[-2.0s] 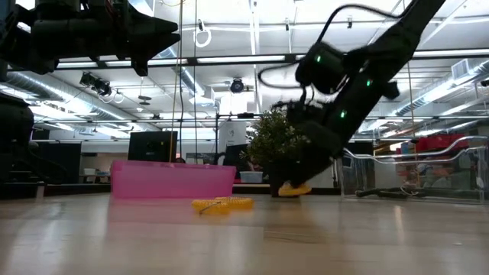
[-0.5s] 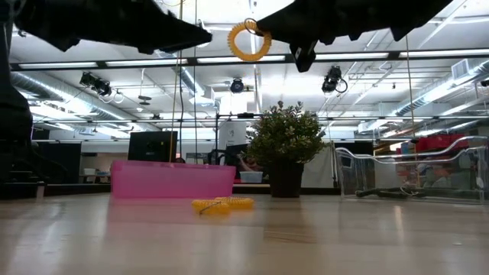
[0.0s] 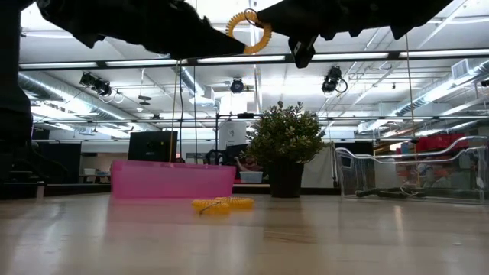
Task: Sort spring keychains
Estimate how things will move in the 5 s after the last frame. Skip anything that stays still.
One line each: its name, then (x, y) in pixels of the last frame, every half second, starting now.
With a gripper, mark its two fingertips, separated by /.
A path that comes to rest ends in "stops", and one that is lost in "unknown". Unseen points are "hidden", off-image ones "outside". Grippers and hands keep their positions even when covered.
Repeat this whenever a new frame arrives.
yellow spring keychain: (248, 32) (248, 33) (247, 38) (235, 49) (206, 62) (178, 75) (160, 90) (160, 99) hidden hidden hidden
left gripper: (246, 50)/(243, 45) (253, 59)/(250, 55) (251, 62)/(250, 59) (238, 69)/(237, 63) (207, 81)/(209, 67) (176, 92)/(181, 70) (157, 104)/(166, 80) (156, 114)/(169, 94) (158, 118)/(170, 94) stops
right gripper: (256, 18)/(256, 14) (257, 18)/(256, 13) (260, 28)/(259, 16) (269, 43)/(269, 24) (282, 50)/(283, 31) (295, 56)/(297, 38) (303, 60)/(305, 43) (303, 60)/(305, 43) (302, 59)/(304, 41) (318, 50)/(319, 34) (361, 33)/(360, 21)

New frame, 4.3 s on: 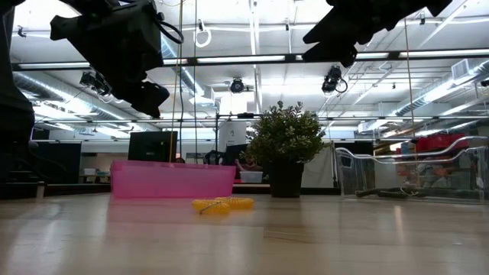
left gripper: (159, 118)/(170, 94) (161, 118)/(171, 93) (163, 119)/(173, 92) (168, 120)/(176, 94) (180, 119)/(185, 105) (193, 117)/(195, 112) (205, 112)/(210, 102) (217, 121)/(224, 111) (232, 153)/(238, 146) (235, 185)/(240, 180) (231, 202)/(235, 199)
right gripper: (301, 57)/(303, 39) (344, 40)/(344, 26) (386, 22)/(385, 13) (418, 16)/(417, 10) (408, 52)/(410, 45) (400, 82)/(405, 73) stops

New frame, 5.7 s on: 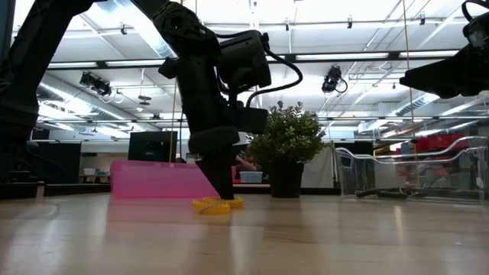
yellow spring keychain: (224, 202) (251, 176) (263, 112) (216, 122) (169, 133) (168, 133) (173, 132) (184, 128) hidden hidden hidden
left gripper: (230, 202)/(233, 200) (252, 171)/(256, 168) (259, 108)/(261, 104) (215, 121)/(218, 119) (171, 135)/(174, 134) (170, 136)/(173, 134) (173, 134)/(176, 132) (182, 129)/(186, 125) (177, 133)/(185, 128) (172, 141)/(184, 131) (199, 139)/(204, 117)

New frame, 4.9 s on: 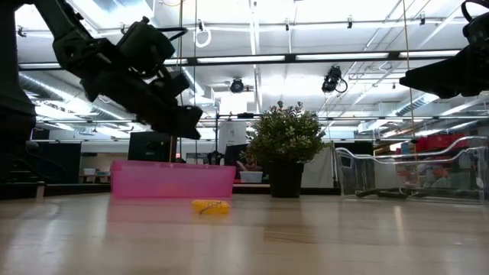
yellow spring keychain: (211, 207) (211, 207) (211, 207) (211, 207) (211, 206) (210, 206) (210, 206) (208, 206) (210, 202) (222, 180) (233, 159)
left gripper: (198, 139)/(202, 112) (204, 141)/(209, 134) (210, 132)/(214, 128) (215, 144)/(220, 140) (208, 194)/(214, 189) (206, 206)/(212, 202) (210, 203)/(215, 201) (220, 196)/(226, 192) (220, 193)/(228, 184) (225, 174)/(232, 167) (231, 154)/(237, 150)

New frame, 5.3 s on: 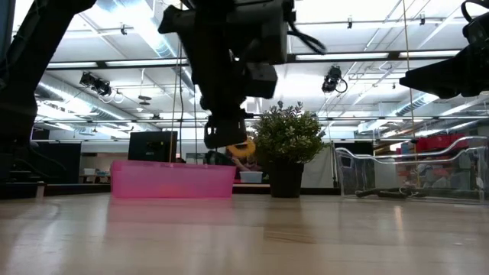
yellow spring keychain: (240, 146) (214, 120) (179, 136) (163, 147) (163, 147) (163, 148) (163, 148) (163, 147) hidden hidden hidden
left gripper: (234, 142)/(239, 140) (211, 123)/(216, 121) (178, 141)/(182, 141) (163, 152)/(166, 152) (161, 153)/(167, 153) (160, 154)/(169, 154) (160, 157)/(172, 154) (159, 161)/(173, 155) (152, 162)/(169, 158) (150, 162)/(168, 158) (169, 156)/(180, 152)

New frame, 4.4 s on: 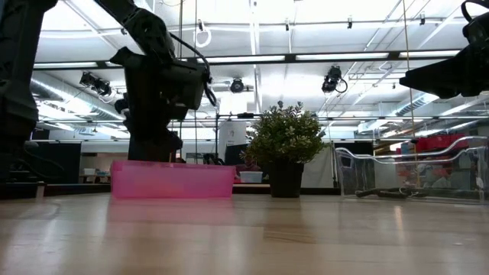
left gripper: (147, 163)/(166, 160) (165, 158)/(177, 153) (184, 152)/(189, 147) (237, 141)/(241, 137) (254, 100)/(255, 89) (229, 73)/(226, 60) (191, 57)/(186, 45) (154, 40)/(147, 30) (146, 45)/(138, 35) (147, 95)/(147, 91) (147, 95)/(147, 91)

